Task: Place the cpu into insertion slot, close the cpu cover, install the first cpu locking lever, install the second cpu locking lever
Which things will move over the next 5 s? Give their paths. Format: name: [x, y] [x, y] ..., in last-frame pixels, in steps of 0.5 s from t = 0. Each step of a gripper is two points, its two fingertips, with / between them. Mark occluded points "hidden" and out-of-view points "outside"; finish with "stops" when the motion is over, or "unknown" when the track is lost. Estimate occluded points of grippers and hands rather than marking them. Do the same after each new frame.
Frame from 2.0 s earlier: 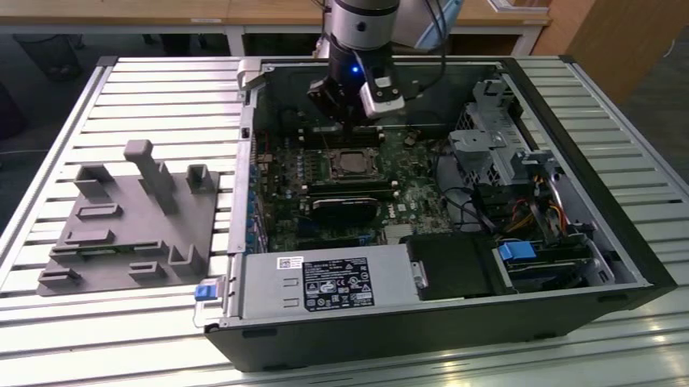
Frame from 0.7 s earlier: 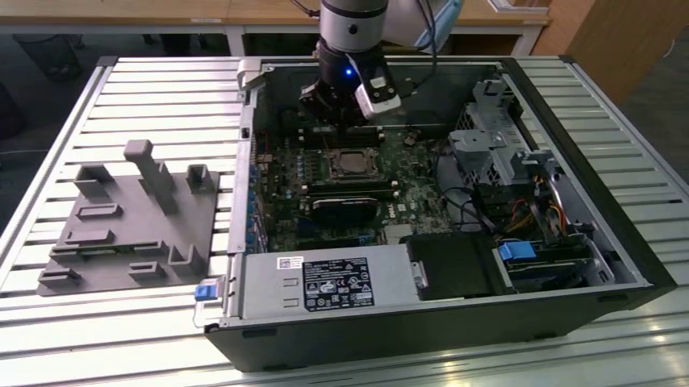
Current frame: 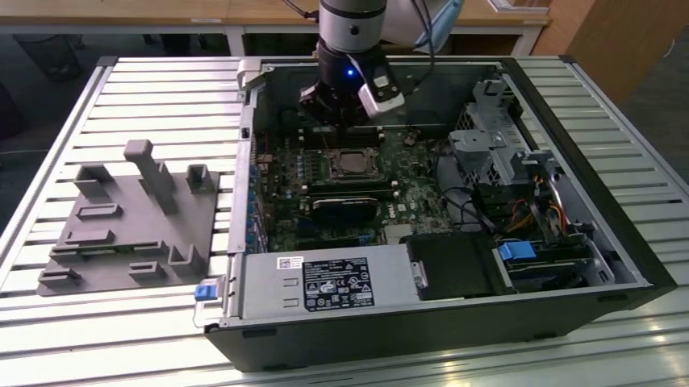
gripper: [342, 150]/[340, 150] [342, 150]/[341, 150] [340, 151]/[339, 151] [339, 151]/[338, 151] [336, 151]/[335, 151] [329, 151]/[328, 152] [323, 151]/[322, 151] [319, 149]/[317, 149] [317, 149]/[315, 149] stops

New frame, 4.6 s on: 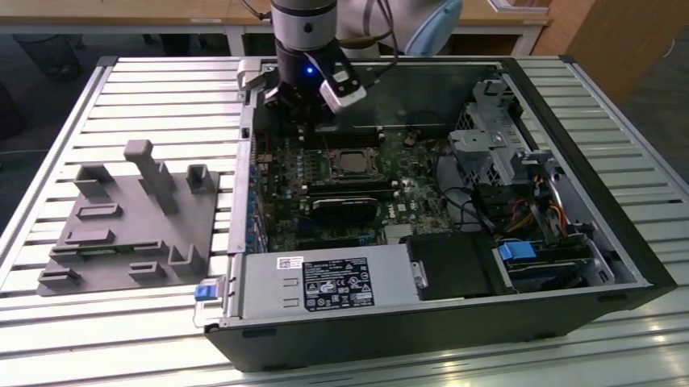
metal CPU locking lever: [324, 138] [324, 138] [324, 138] [324, 138] [324, 138] [326, 137] [330, 137] [338, 139] [345, 141] stops
gripper: [313, 149]/[312, 149] [313, 147]/[311, 147] [312, 142]/[311, 142] [314, 140]/[313, 140] [318, 140]/[317, 140] [320, 140]/[319, 140] [323, 140]/[322, 140] [327, 140]/[326, 140] [333, 139]/[332, 140] stops

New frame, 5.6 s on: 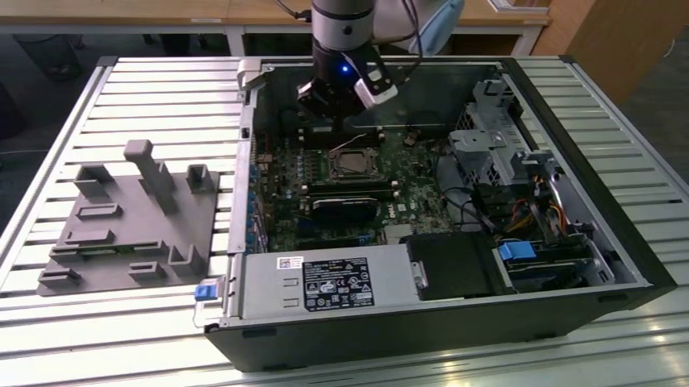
gripper: [339, 139]/[337, 140] [343, 141]/[342, 141] [345, 143]/[344, 143] [349, 144]/[348, 144] [352, 144]/[351, 144] [354, 144]/[353, 144] [356, 144]/[355, 144] [358, 145]/[357, 145] [359, 146]/[358, 146] stops

